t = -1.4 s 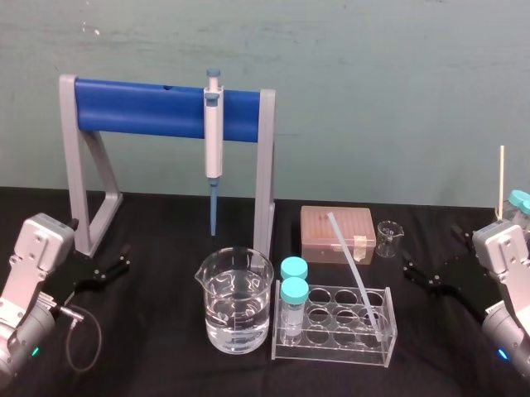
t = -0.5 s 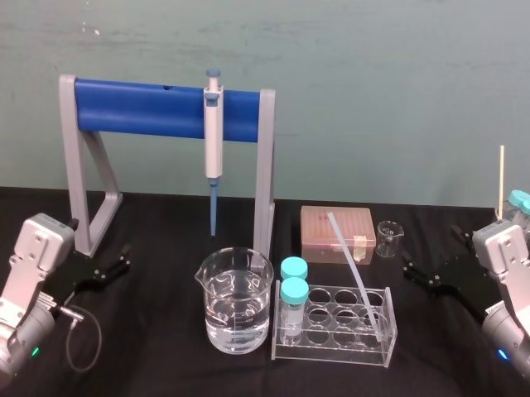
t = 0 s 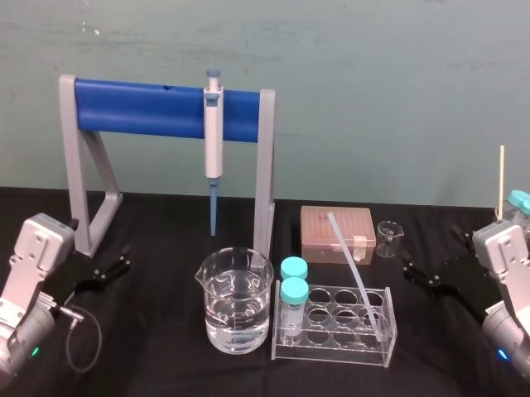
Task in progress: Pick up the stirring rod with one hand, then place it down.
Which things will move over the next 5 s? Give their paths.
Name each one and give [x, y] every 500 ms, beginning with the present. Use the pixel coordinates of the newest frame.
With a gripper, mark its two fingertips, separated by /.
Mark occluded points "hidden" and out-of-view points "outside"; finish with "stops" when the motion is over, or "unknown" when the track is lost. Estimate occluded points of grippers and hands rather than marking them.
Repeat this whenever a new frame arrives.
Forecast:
robot's right gripper: [404, 251]/[450, 228] [404, 251]/[450, 228] [404, 251]/[450, 228] [404, 251]/[450, 228] [412, 235]/[462, 212] [380, 219]/[429, 189] [340, 230]/[383, 194] [334, 232]/[373, 200] [333, 231]/[368, 201] [326, 233]/[357, 204] [321, 242]/[349, 215]

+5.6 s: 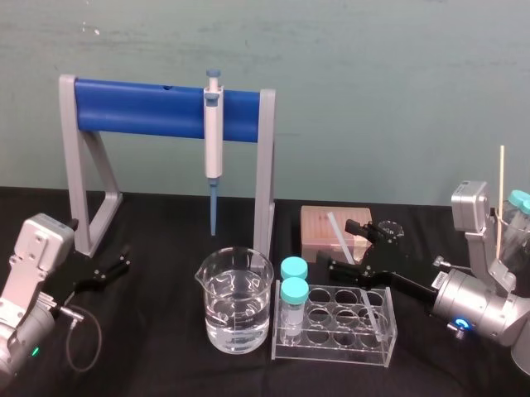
translucent white stirring rod: [355, 277] [355, 277] [355, 277] [355, 277] [357, 266] [359, 252] [361, 238] [373, 217] [385, 212] [392, 217] [393, 218]
robot's right gripper: [316, 252]/[344, 224] [317, 251]/[344, 224] [323, 244]/[338, 229] [332, 239]/[335, 236] [333, 239]/[335, 237] [336, 229]/[339, 227] [340, 204]/[343, 200] [356, 173]/[360, 169] [375, 178]/[379, 175] [384, 180]/[389, 178] [383, 181]/[388, 178]

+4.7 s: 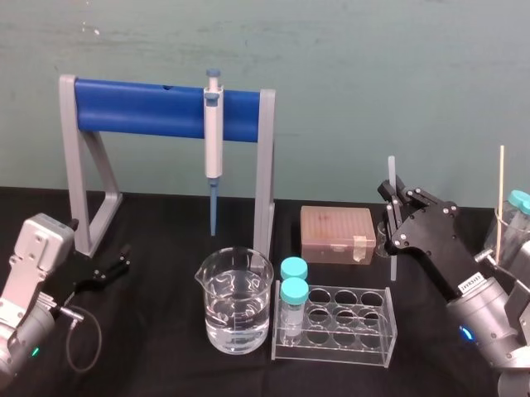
translucent white stirring rod: [393, 218] [393, 218] [393, 218] [393, 218] [393, 218] [393, 218] [392, 219] [387, 221] [371, 232] [367, 244] [364, 253]
robot's right gripper: [384, 181]/[389, 178] [383, 181]/[388, 178] [383, 181]/[388, 178] [383, 181]/[388, 178] [383, 181]/[388, 178] [383, 181]/[388, 178] [383, 181]/[388, 178] [376, 184]/[381, 181] [358, 197]/[362, 194] [355, 208]/[359, 205] [350, 216]/[354, 213]

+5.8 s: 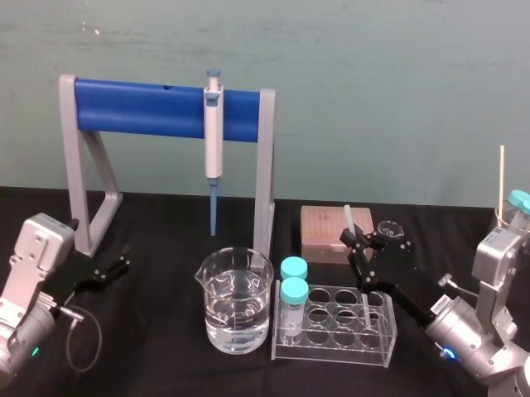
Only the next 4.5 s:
translucent white stirring rod: [359, 266] [359, 268] [357, 269] [356, 272] [356, 276] stops
robot's right gripper: [344, 230]/[347, 227] [343, 233]/[346, 231] [343, 232]/[347, 229] [332, 236]/[352, 221] [324, 243]/[360, 216] [336, 222]/[378, 194] [386, 203]/[435, 193] [387, 235]/[434, 229] [386, 243]/[433, 237] [386, 242]/[433, 236]

